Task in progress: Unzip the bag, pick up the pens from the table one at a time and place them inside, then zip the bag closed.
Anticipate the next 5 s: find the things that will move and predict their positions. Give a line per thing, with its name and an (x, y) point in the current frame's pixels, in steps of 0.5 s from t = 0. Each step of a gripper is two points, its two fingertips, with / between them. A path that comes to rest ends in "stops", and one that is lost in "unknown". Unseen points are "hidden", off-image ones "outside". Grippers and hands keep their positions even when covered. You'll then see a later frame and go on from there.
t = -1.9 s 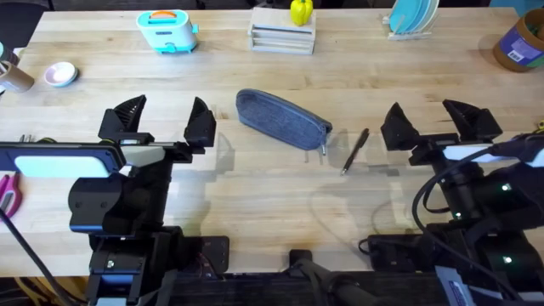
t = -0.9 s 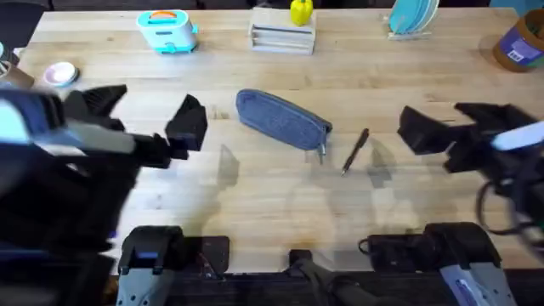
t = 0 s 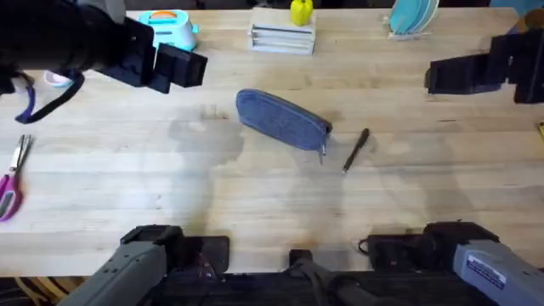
robot's left gripper: (136, 39)/(192, 60) (199, 62)/(222, 103) (229, 57)/(235, 100) (250, 70)/(249, 108) (258, 77)/(257, 112) (257, 95)/(257, 95) stops
robot's right gripper: (431, 77)/(488, 72) (431, 77)/(489, 68) (432, 72)/(490, 62) (421, 69)/(475, 60) (418, 70)/(472, 62) (418, 69)/(472, 63) (364, 95)/(402, 95) (312, 134)/(345, 130) (305, 136)/(335, 134) (306, 136)/(328, 135) (312, 136)/(322, 136)

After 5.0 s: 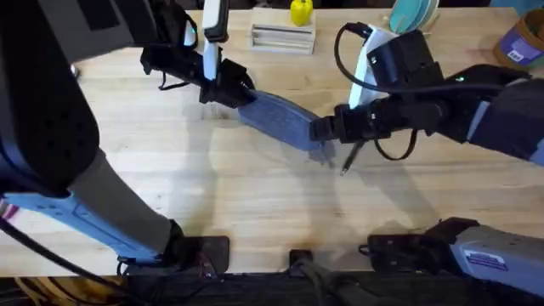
blue-gray zippered pencil pouch: (284, 120) (284, 120) (284, 115) (285, 107) (275, 98) (265, 89) (270, 92) (279, 98) (286, 102) stops
robot's left gripper: (257, 95)/(257, 95) (257, 95)/(257, 95) (257, 94)/(257, 94) (259, 94)/(259, 94) (252, 94)/(252, 94) (247, 96)/(247, 96) (246, 96)/(246, 96) (258, 95)/(258, 95) stops
robot's right gripper: (312, 136)/(322, 136) (318, 135)/(320, 135) (326, 119)/(326, 119) (331, 100)/(331, 100) (309, 65)/(309, 65) (256, 53)/(256, 53) (254, 60)/(254, 60) (317, 15)/(358, 19) outside (372, 29)/(410, 8) (362, 51)/(389, 25)

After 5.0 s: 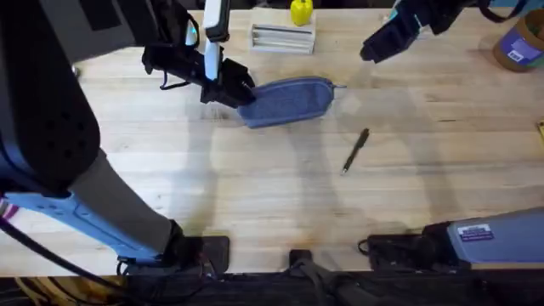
robot's right gripper: (362, 51)/(389, 25) (358, 74)/(370, 44) (342, 75)/(358, 58) (334, 67)/(352, 83) (323, 72)/(339, 91) (316, 62)/(330, 85) (320, 51)/(327, 78) (313, 44)/(320, 68) (310, 41)/(318, 65) (306, 54)/(321, 73) (317, 54)/(335, 70)

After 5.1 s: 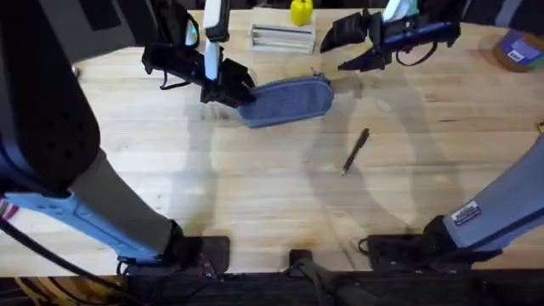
robot's right gripper: (322, 49)/(339, 66) (316, 53)/(334, 65) (324, 31)/(351, 34) (312, 59)/(337, 61) (302, 70)/(324, 73) (307, 77)/(314, 78) (311, 79)/(311, 79) (316, 60)/(316, 60) (311, 60)/(311, 60) (268, 67)/(268, 67) (234, 81)/(234, 81)

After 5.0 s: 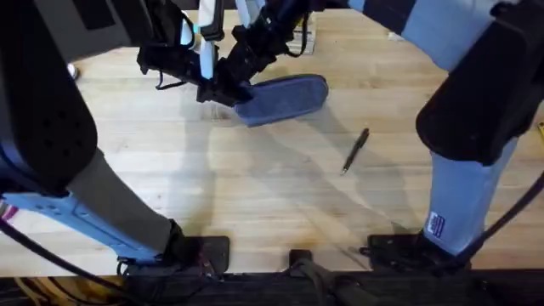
robot's left gripper: (255, 94)/(255, 94) (255, 94)/(255, 94) (255, 94)/(255, 94) (255, 93)/(255, 95) (255, 76)/(254, 110) (210, 40)/(218, 87) (204, 40)/(213, 86) (203, 36)/(213, 83) stops
robot's right gripper: (234, 81)/(234, 81) (233, 78)/(245, 75) (284, 35)/(310, 36) (314, 8)/(347, 3) (316, 9)/(349, 3) (308, 28)/(308, 27) (283, 60)/(283, 60) (290, 76)/(290, 76) (285, 86)/(285, 86) (283, 94)/(283, 94) (282, 110)/(280, 82)

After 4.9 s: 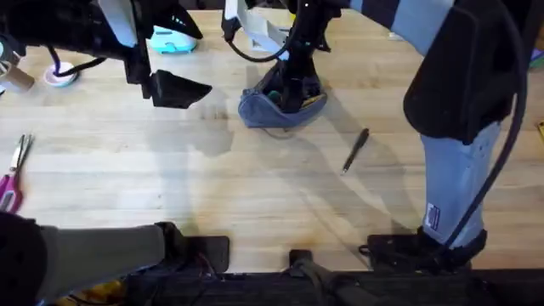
black pen: (355, 151) (355, 151) (355, 151) (355, 151) (355, 151) (355, 151) (355, 151) (355, 151) (357, 152) (360, 149) (348, 75)
robot's right gripper: (282, 110)/(280, 82) (278, 105)/(280, 79) (298, 53)/(305, 15) (340, 67)/(355, 20) (335, 111)/(362, 82) (351, 118)/(390, 119) (347, 120)/(384, 129) (348, 129)/(386, 140) (347, 138)/(383, 147) (366, 141)/(367, 141) (360, 29)/(360, 29)

